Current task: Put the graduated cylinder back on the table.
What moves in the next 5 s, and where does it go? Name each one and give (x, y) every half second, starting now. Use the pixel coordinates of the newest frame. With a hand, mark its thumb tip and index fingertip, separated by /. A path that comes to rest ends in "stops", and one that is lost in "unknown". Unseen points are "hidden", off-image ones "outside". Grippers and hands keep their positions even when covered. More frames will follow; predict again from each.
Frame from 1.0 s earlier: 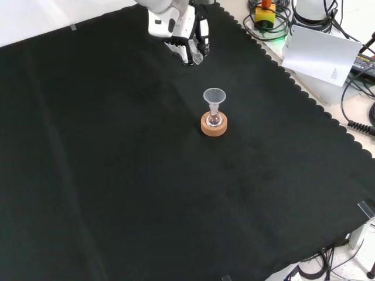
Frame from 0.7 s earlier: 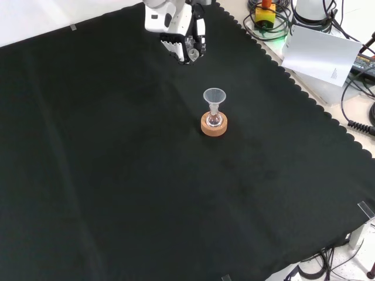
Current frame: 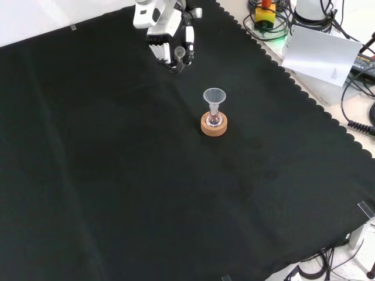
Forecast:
clear graduated cylinder: (178, 59) (168, 73) (159, 84) (152, 92) (145, 97) (141, 99) (141, 101) (141, 103) (141, 106) (137, 107) (136, 107)
white robot hand: (188, 62)/(174, 67) (177, 76)/(161, 77) (168, 87)/(152, 86) (161, 96)/(144, 95) (154, 101)/(137, 100) (149, 103)/(134, 102) (149, 104)/(134, 105) (149, 106)/(134, 107) (151, 108)/(134, 111) (147, 106)/(123, 115) (146, 96)/(112, 104)

